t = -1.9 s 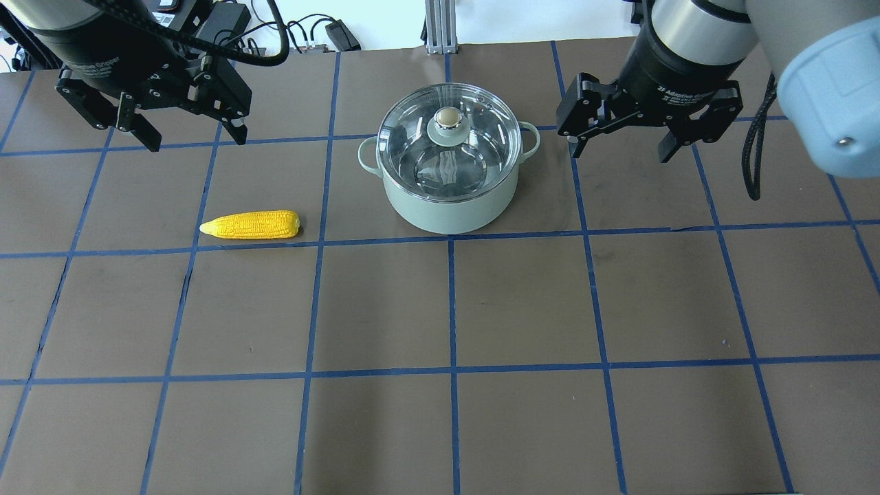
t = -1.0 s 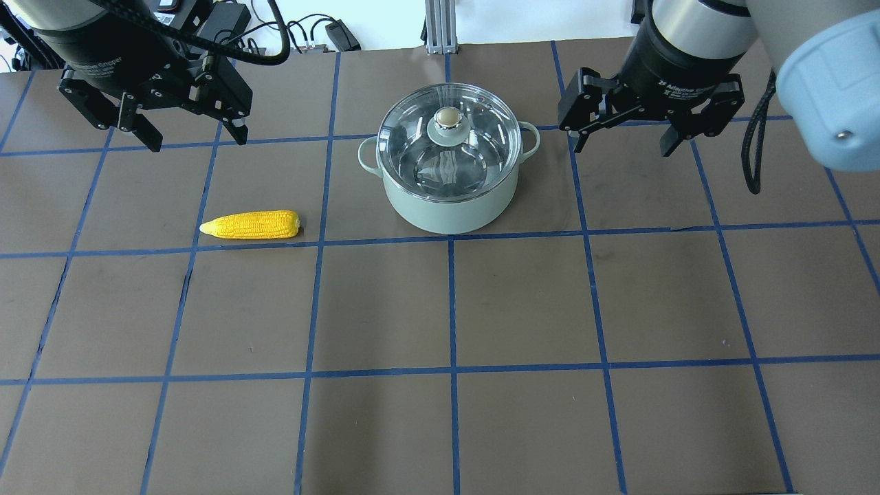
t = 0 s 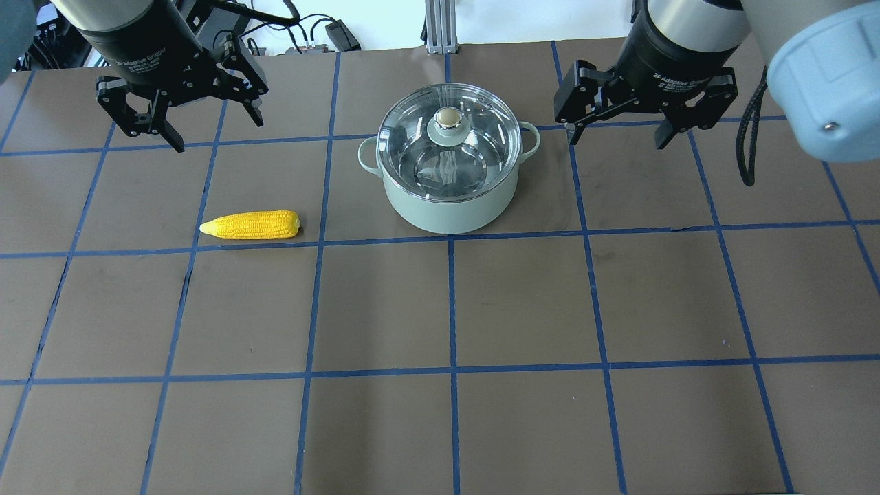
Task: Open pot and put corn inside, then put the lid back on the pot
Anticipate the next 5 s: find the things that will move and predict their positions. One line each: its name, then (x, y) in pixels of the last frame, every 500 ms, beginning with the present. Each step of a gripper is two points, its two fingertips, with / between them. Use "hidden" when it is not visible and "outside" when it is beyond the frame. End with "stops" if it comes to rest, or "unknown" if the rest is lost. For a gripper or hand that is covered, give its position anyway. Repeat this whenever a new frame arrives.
glass pot lid with knob: (448, 140) (448, 140) (448, 140) (448, 140) (448, 140) (448, 140) (448, 140) (448, 140) (458, 129) (516, 118) (612, 137)
robot's left gripper: (186, 146)/(257, 122) (179, 150)/(244, 118) (162, 174)/(220, 135) (186, 178)/(224, 133) (205, 186)/(223, 142) (226, 205)/(234, 164) (242, 212)/(248, 172) (251, 222)/(258, 184) (255, 238)/(263, 200) (255, 243)/(262, 206) (255, 242)/(260, 212)
robot's right gripper: (575, 138)/(654, 142) (571, 112)/(648, 117) (529, 60)/(597, 64) (457, 80)/(514, 86) (429, 97)/(482, 105) (428, 109)/(476, 113) (429, 117)/(472, 120) (438, 118)/(466, 120) (438, 103)/(468, 105) (499, 79)/(534, 80) (610, 104)/(650, 104)

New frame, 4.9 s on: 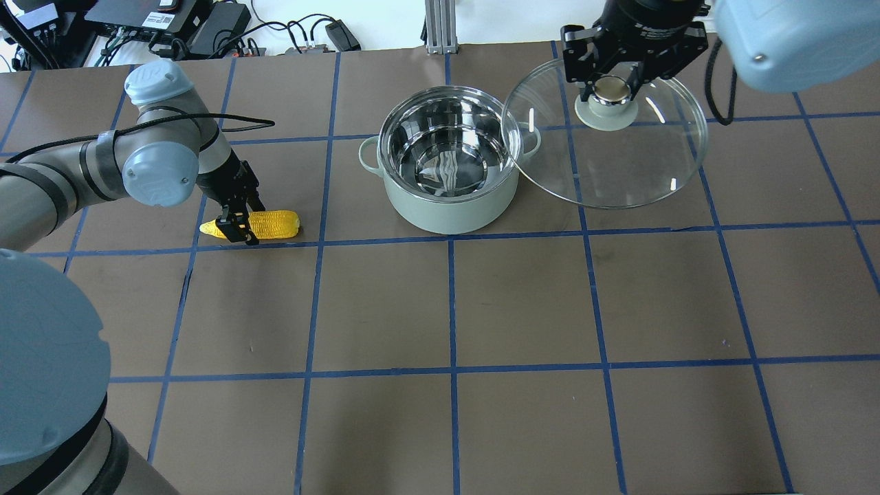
yellow corn cob: (252, 226) (249, 218) (248, 210) (274, 180) (300, 149) (330, 122) (378, 116) (427, 110) (444, 115) (447, 119) (449, 132)
glass pot lid with knob: (606, 133) (627, 145) (646, 157) (645, 157) (643, 158) (642, 158) (645, 157) (647, 156) stops
robot's left gripper: (254, 243)/(260, 209) (258, 234)/(260, 215) (254, 217)/(255, 204) (240, 218)/(243, 204) (268, 159)/(271, 145) (346, 128)/(346, 114) (407, 123)/(405, 109) (447, 113)/(445, 99) (454, 120)/(452, 106) (455, 126)/(452, 112) (455, 129)/(452, 112)
robot's right gripper: (586, 95)/(626, 95) (625, 116)/(666, 115) (626, 117)/(668, 116) (624, 117)/(666, 116) (622, 117)/(664, 116) (623, 118)/(664, 116) (626, 117)/(667, 114) stops

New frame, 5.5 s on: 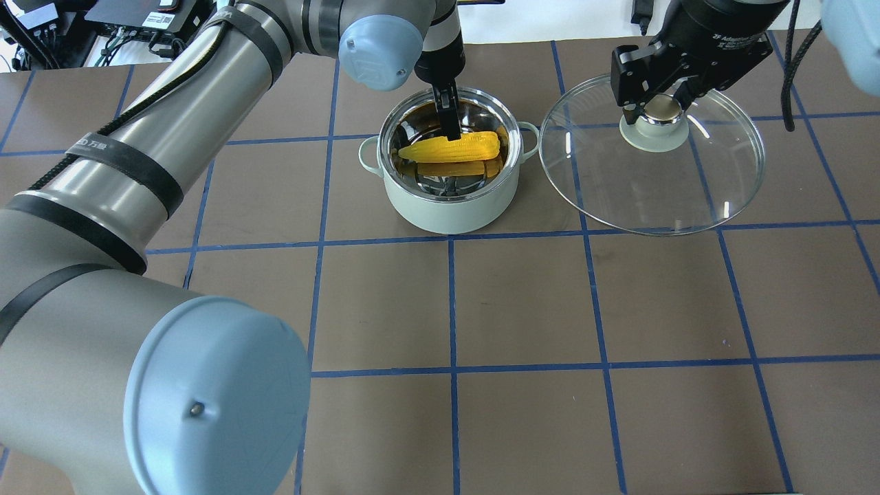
glass pot lid with knob: (652, 154) (625, 128) (528, 118) (474, 131) (447, 143) stops
robot's left gripper: (453, 134)/(447, 96) (411, 106)/(418, 57) (305, 112)/(336, 62) (154, 111)/(219, 71) (99, 112)/(175, 87) (112, 113)/(191, 100) (182, 130)/(257, 125) (189, 138)/(264, 134) (191, 139)/(265, 136) stops
robot's right gripper: (630, 117)/(671, 112) (617, 101)/(656, 96) (514, 86)/(547, 84) (444, 104)/(475, 102) (435, 123)/(463, 121) stops

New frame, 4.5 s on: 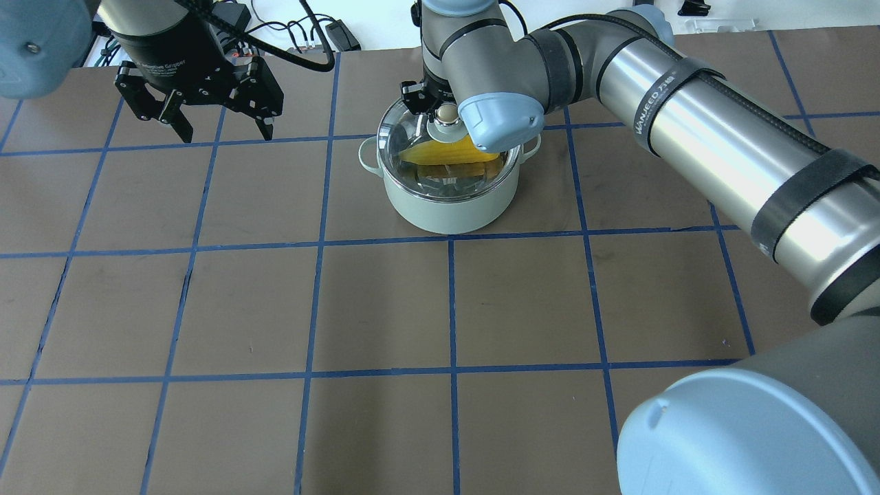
robot's right gripper: (435, 116)/(463, 114) (435, 118)/(463, 115) (435, 118)/(463, 116) (428, 107)/(478, 100) (491, 97)/(553, 94) (557, 126)/(631, 126) (566, 141)/(643, 141) stops

